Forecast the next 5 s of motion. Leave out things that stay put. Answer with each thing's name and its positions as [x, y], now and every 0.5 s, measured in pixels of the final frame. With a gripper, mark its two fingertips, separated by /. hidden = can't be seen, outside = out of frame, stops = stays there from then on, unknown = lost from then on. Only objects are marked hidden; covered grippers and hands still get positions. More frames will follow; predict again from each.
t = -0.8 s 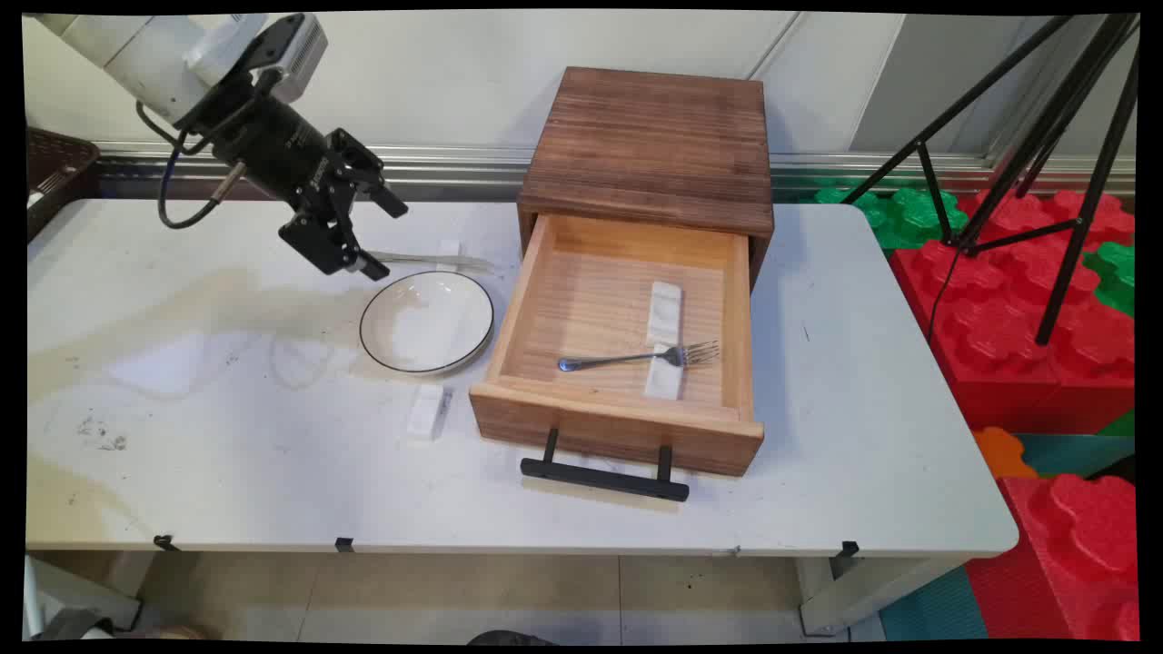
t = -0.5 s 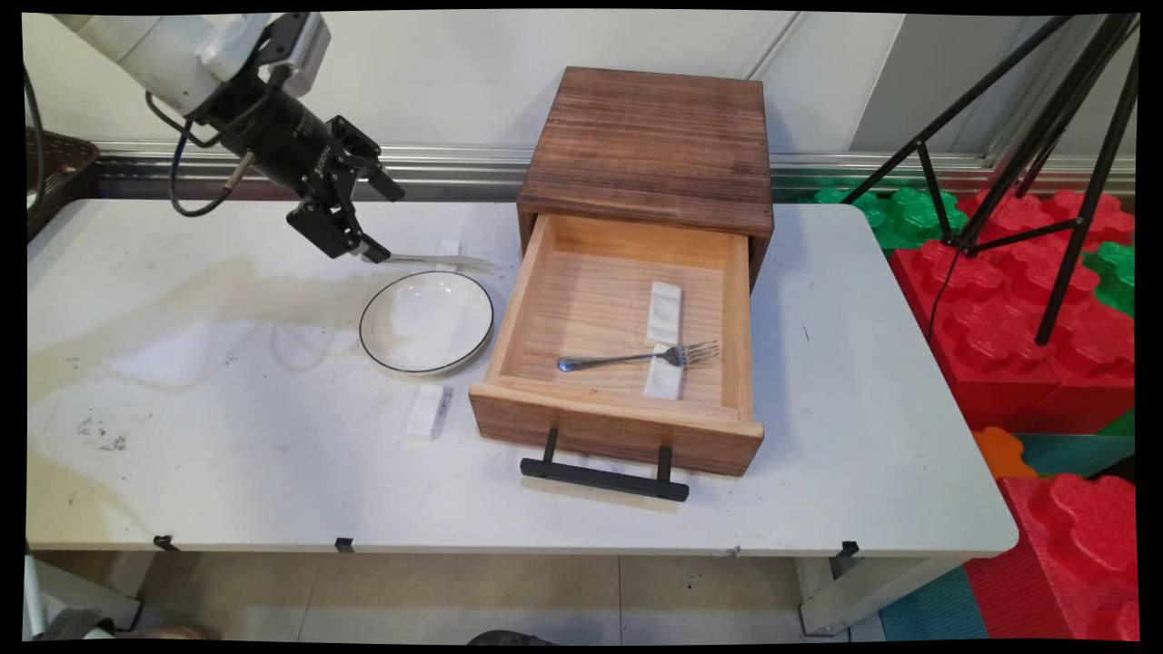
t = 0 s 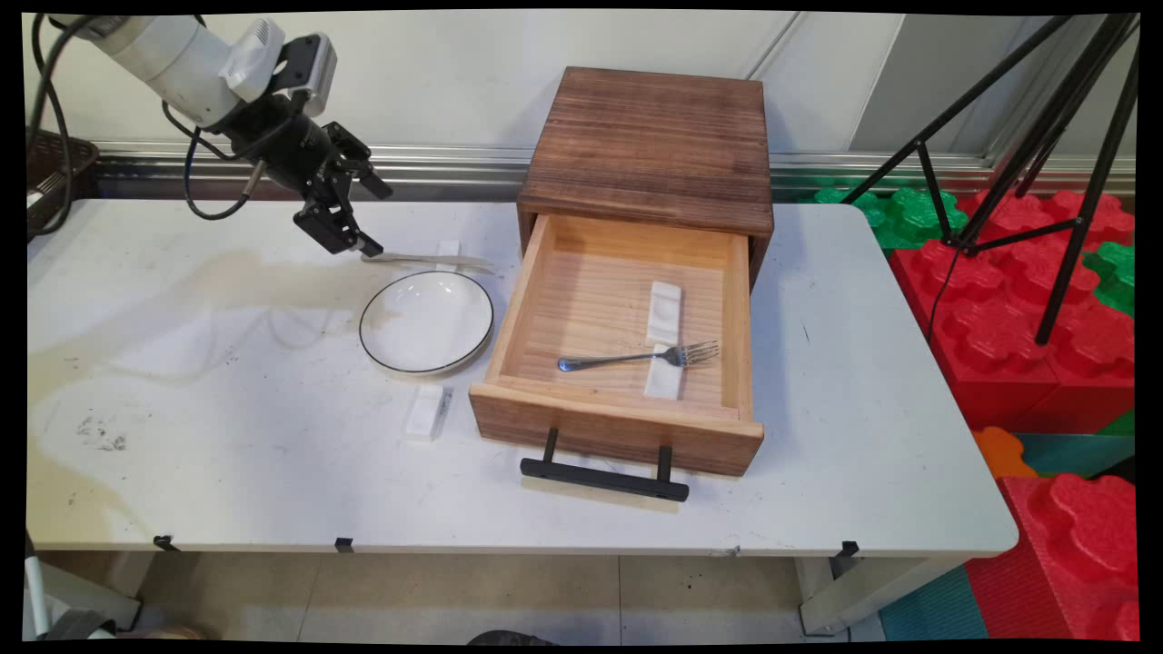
black robot gripper: [378, 253]/[389, 194] [364, 255]/[373, 199] [355, 259]/[362, 204] [358, 264]/[365, 211] [381, 267]/[388, 215] [399, 269]/[406, 218] [407, 269]/[415, 221] [407, 273]/[416, 226] [409, 266]/[415, 244] stops

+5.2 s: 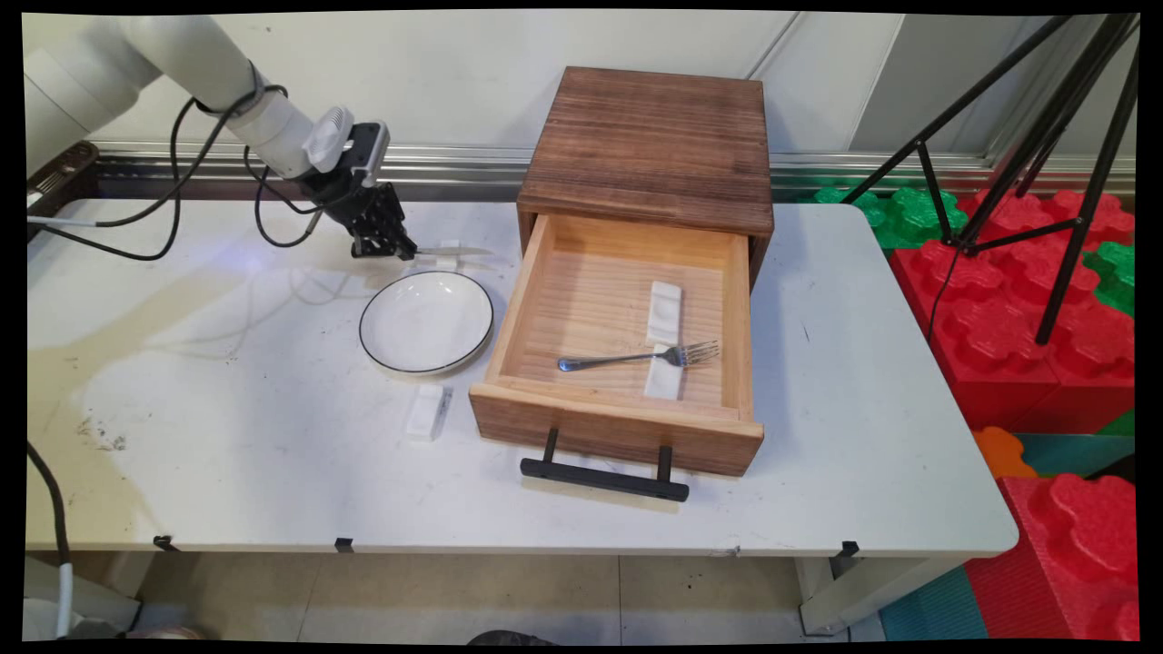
silver table knife: [429, 253] [417, 240] [408, 222] [428, 196] [476, 198] [524, 200] [573, 209] [624, 228] [645, 253] [643, 271] [637, 284]
black robot gripper: [411, 256]/[414, 249] [397, 246]/[401, 237] [387, 230]/[391, 220] [407, 209]/[412, 198] [454, 212]/[459, 201] [501, 215]/[506, 204] [549, 224]/[554, 213] [599, 243]/[603, 232] [623, 266]/[626, 255] [623, 283]/[627, 272] [618, 294]/[621, 284]

